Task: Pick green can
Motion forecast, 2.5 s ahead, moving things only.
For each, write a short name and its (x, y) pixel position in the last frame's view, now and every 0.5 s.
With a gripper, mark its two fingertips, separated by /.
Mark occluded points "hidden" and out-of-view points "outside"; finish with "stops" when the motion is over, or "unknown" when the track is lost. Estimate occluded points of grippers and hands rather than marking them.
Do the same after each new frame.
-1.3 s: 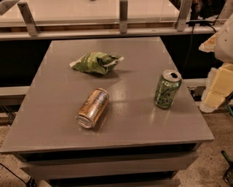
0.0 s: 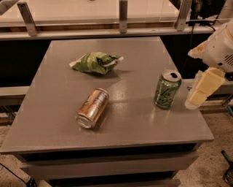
green soda can: (168, 90) (168, 90) (168, 90) (169, 87) (172, 79) (174, 73)
robot gripper: (189, 106)/(189, 54) (178, 99)/(178, 59) (167, 93)/(166, 65) (160, 85)/(159, 67) (160, 76)/(159, 60) (160, 70)/(159, 56)

